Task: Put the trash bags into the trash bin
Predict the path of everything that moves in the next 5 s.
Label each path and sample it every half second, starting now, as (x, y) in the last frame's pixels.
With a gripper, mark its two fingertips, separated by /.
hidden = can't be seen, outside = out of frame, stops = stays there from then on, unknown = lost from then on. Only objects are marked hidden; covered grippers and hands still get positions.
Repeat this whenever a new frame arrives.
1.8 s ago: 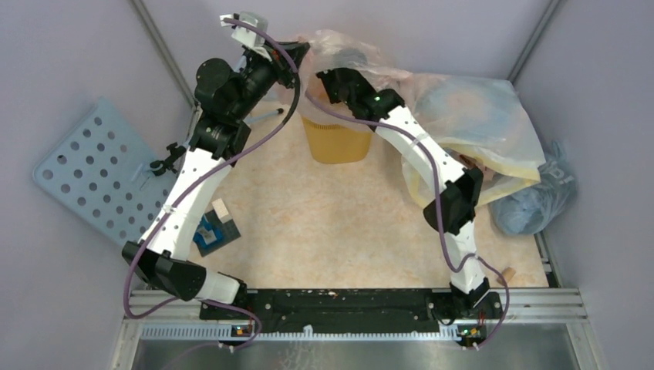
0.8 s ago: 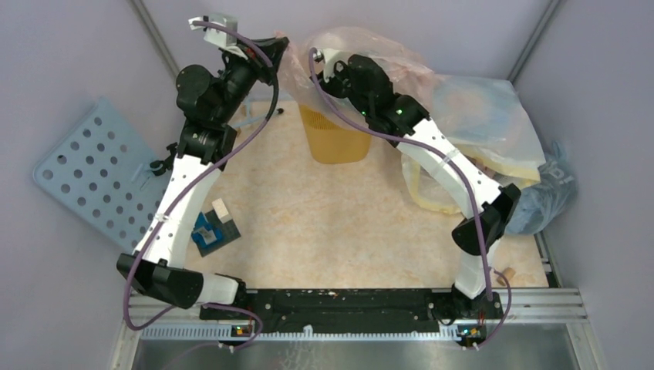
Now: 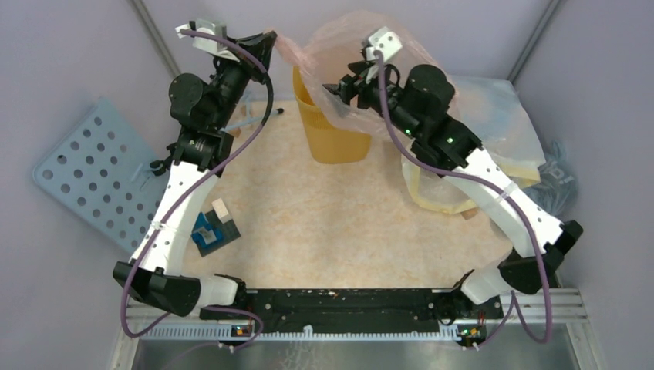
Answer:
pink plastic trash bag: (366, 76) (361, 88) (356, 78) (349, 98) (333, 104) (303, 109) (281, 110) (272, 103) (273, 93) (293, 79) (313, 65)
robot's left gripper: (272, 31)/(272, 31) (274, 26)/(274, 26) (271, 16)/(271, 16) (269, 12)/(269, 12) (265, 12)/(265, 12) (264, 13)/(264, 13) (268, 12)/(268, 12) (264, 10)/(264, 10) outside outside outside
robot's right gripper: (322, 86)/(346, 66) (334, 76)/(348, 68) (342, 107)/(358, 84) (415, 108)/(438, 85) (400, 136)/(433, 132) (356, 153)/(380, 139) (342, 156)/(364, 140) (317, 158)/(333, 140) (317, 106)/(317, 105) (357, 24)/(358, 24) (359, 17)/(359, 16)

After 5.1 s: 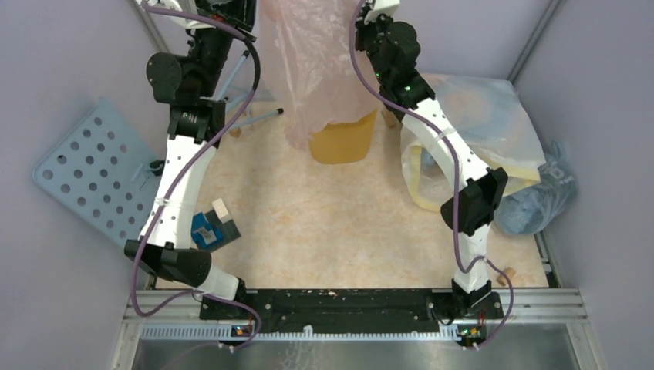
pink plastic trash bag: (319, 61) (317, 47) (307, 57) (307, 67) (311, 63) (321, 64) (324, 65) (327, 69) (329, 74) (327, 89) (329, 117)
yellow trash bin: (338, 104) (338, 104) (338, 104) (338, 104) (338, 104) (338, 104) (338, 104) (338, 108) (337, 111) (338, 126) (338, 151)
robot's left gripper: outside outside outside outside outside (291, 14)/(291, 14) (294, 17)/(294, 17) (297, 23)/(297, 23) (301, 31)/(301, 31) (296, 31)/(296, 31) (296, 52)/(296, 52)
robot's right gripper: (357, 14)/(357, 13) outside (347, 51)/(348, 51) (346, 71)/(352, 69) (356, 51)/(383, 45) (359, 69)/(385, 68) (367, 77)/(389, 78) (376, 82)/(387, 83) (380, 86)/(381, 86) (383, 100)/(383, 100) (386, 118)/(386, 118)

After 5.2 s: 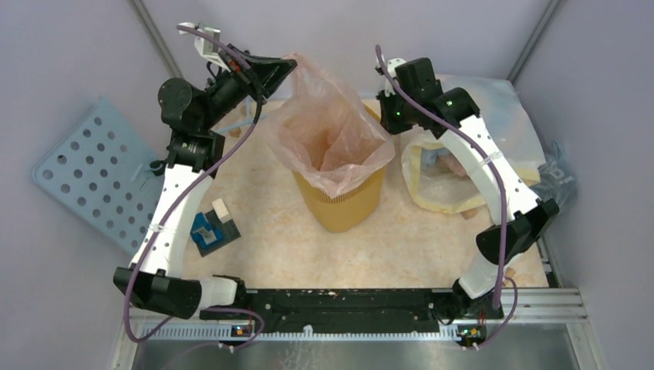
robot's left gripper: (294, 59)/(294, 59) (296, 71)/(296, 71) (294, 61)/(294, 61) (289, 56)/(289, 56) (290, 60)/(290, 60) (289, 60)/(289, 60) (285, 61)/(285, 61) (266, 57)/(266, 57) (257, 67)/(257, 67) (262, 78)/(262, 78) (265, 78)/(265, 78)
robot's right gripper: (381, 127)/(382, 127) (375, 126)/(390, 120) (386, 95)/(413, 88) (405, 129)/(430, 128) (365, 179)/(377, 181) (360, 180)/(368, 181) (370, 177)/(370, 177) (408, 149)/(409, 149) (419, 140)/(420, 140) (408, 137)/(433, 134) (397, 129)/(427, 115)

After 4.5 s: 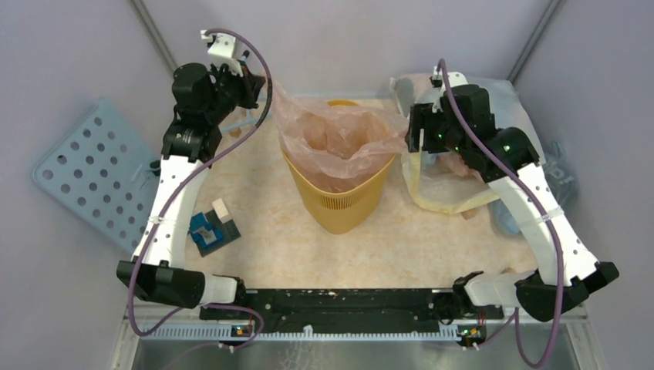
robot's left gripper: (263, 78)/(263, 78) (265, 78)/(265, 78) (264, 76)/(264, 76) (255, 68)/(255, 68) (252, 65)/(252, 65) (254, 65)/(254, 65) (254, 65)/(254, 65) (253, 65)/(253, 65) (260, 92)/(260, 92) (269, 118)/(269, 118) (277, 144)/(277, 144)
robot's right gripper: (408, 137)/(433, 134) (397, 129)/(426, 115) (359, 126)/(381, 105) (362, 100)/(365, 96) (357, 101)/(372, 86) (353, 108)/(367, 87) (359, 111)/(368, 99) (366, 99)/(367, 99) (369, 87)/(369, 87) (370, 104)/(370, 104) (370, 117)/(373, 115)

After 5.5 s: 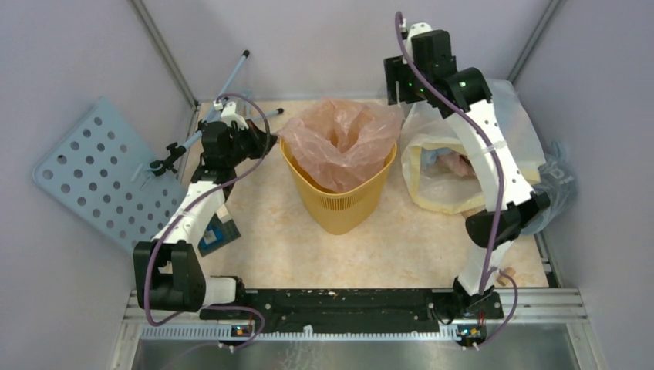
robot's left gripper: (276, 137)/(276, 137) (274, 137)/(274, 137) (273, 137)/(273, 137) (270, 138)/(270, 138) (275, 141)/(275, 141) (275, 142)/(275, 142) (280, 150)/(280, 150) (283, 152)/(283, 152) (282, 152)/(282, 152) (254, 149)/(267, 145) (229, 143)/(251, 136)
robot's right gripper: (389, 94)/(414, 89) (381, 104)/(410, 104) (384, 127)/(398, 128) (414, 127)/(415, 127) (410, 156)/(411, 156) (407, 168)/(407, 168) (400, 177)/(400, 177) (398, 179)/(399, 179) (400, 177)/(402, 177) (406, 174)/(409, 174) (405, 175)/(408, 174)

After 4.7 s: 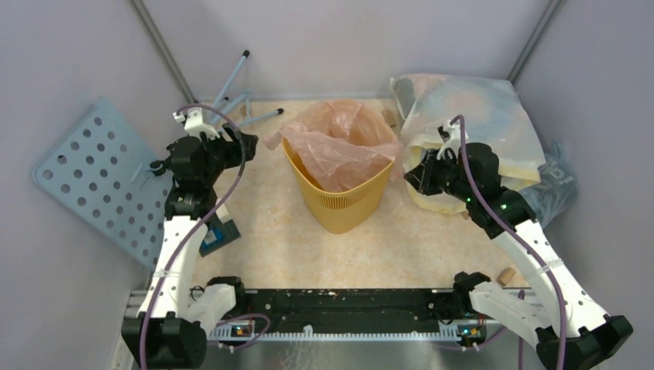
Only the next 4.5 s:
pink plastic trash bag: (340, 144) (340, 144) (340, 144) (340, 144) (340, 144) (340, 144) (340, 144) (342, 144) (347, 141) (352, 137)
robot's left gripper: (235, 142)/(255, 137) (242, 141)/(262, 135) (253, 145)/(268, 136) (243, 145)/(262, 141) (259, 153)/(278, 149) (288, 165)/(308, 162) (289, 164)/(309, 160) (293, 160)/(308, 159) (280, 141)/(304, 140) (307, 120)/(328, 112)
robot's right gripper: (406, 174)/(408, 174) (403, 175)/(409, 174) (407, 178)/(426, 175) (419, 146)/(446, 141) (394, 114)/(421, 109) (389, 101)/(416, 96) (378, 105)/(398, 98) (370, 121)/(373, 119) (383, 123)/(383, 123) (390, 132)/(391, 132)

